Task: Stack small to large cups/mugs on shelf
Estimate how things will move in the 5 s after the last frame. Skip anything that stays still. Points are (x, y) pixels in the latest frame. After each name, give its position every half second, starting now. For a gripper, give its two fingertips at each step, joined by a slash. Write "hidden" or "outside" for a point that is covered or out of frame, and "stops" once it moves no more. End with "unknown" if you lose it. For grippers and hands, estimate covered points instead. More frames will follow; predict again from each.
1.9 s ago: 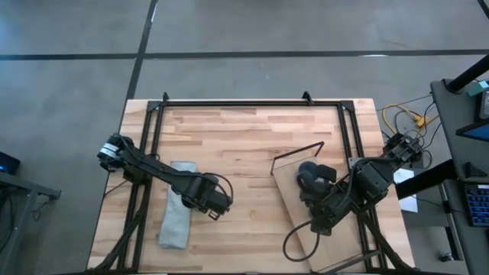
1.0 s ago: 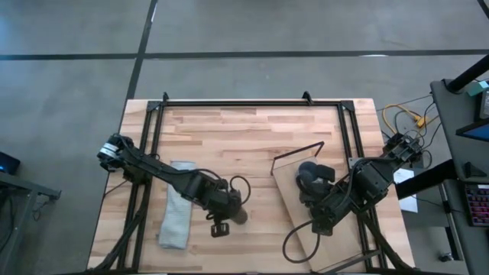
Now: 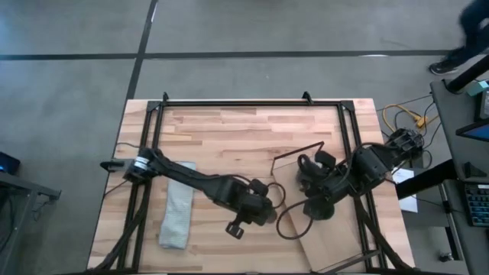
dark olive cup: (266, 214) (266, 218) (267, 217) (269, 216) (272, 215) (275, 214) stops
robot's left gripper: (256, 217)/(256, 217) (258, 222)/(258, 222) (257, 222)/(257, 222) (259, 222)/(259, 223) (269, 222)/(268, 226) (272, 217)/(271, 221) (264, 206)/(263, 210) (244, 175)/(245, 179) (241, 172)/(241, 176) stops
robot's right gripper: (301, 189)/(301, 186) (306, 176)/(307, 173) (306, 176)/(307, 173) (306, 176)/(307, 173) (306, 176)/(307, 173) (306, 176)/(307, 173) (298, 199)/(299, 196) (281, 218)/(282, 215) (275, 223)/(276, 220) (276, 219)/(278, 215) (274, 223)/(275, 218)

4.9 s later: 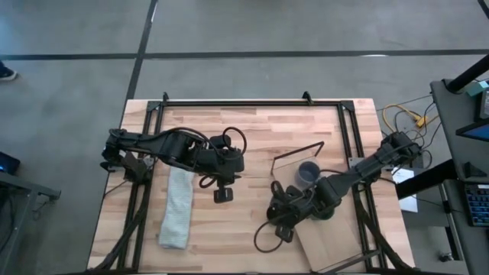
dark olive cup: (277, 214) (277, 214) (277, 214) (277, 214) (278, 217) (279, 221) (289, 233) (324, 245) hidden hidden hidden
robot's right gripper: (273, 223)/(275, 217) (272, 225)/(274, 220) (269, 225)/(271, 220) (272, 224)/(273, 219) (273, 222)/(274, 219) (273, 223)/(273, 223) (283, 232)/(283, 232) (317, 249)/(317, 249) (332, 240)/(332, 240) (329, 238)/(329, 238) (326, 239)/(326, 239)

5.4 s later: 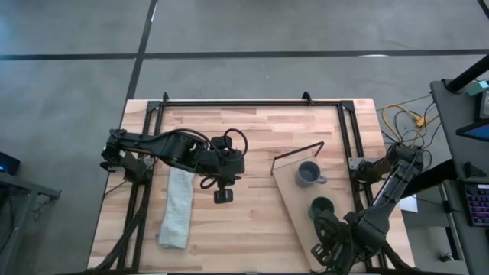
robot's left gripper: (241, 173)/(241, 177) (241, 173)/(241, 177) (241, 173)/(241, 177) (241, 173)/(241, 177) (241, 171)/(241, 175) (234, 174)/(234, 178) (217, 173)/(217, 177) (198, 149)/(197, 153) (206, 159)/(205, 163) (188, 157)/(186, 160) (184, 163)/(182, 167)
robot's right gripper: (327, 241)/(328, 240) (332, 245)/(334, 243) (336, 253)/(338, 252) (333, 250)/(335, 249) (333, 251)/(335, 249) (331, 258)/(332, 256) (330, 240)/(330, 237) (337, 224)/(336, 221) (327, 207)/(325, 204) (336, 174)/(335, 171) (342, 175)/(340, 172)

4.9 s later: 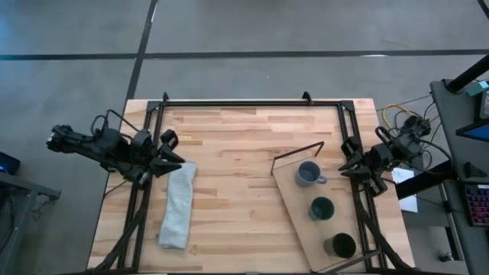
robot's left gripper: (185, 162)/(182, 165) (189, 163)/(187, 167) (199, 159)/(197, 162) (198, 152)/(196, 155) (192, 157)/(189, 160) (184, 165)/(181, 167) (185, 165)/(182, 167) (187, 167)/(185, 169) (191, 161)/(190, 164) stops
robot's right gripper: (340, 173)/(339, 170) (338, 175)/(337, 173) (336, 167)/(335, 164) (327, 169)/(326, 166) (323, 169)/(322, 167) (323, 167)/(322, 165) (322, 168)/(321, 165) (320, 164)/(319, 162) (320, 164)/(319, 162) (318, 167)/(317, 164) (315, 170)/(314, 167)

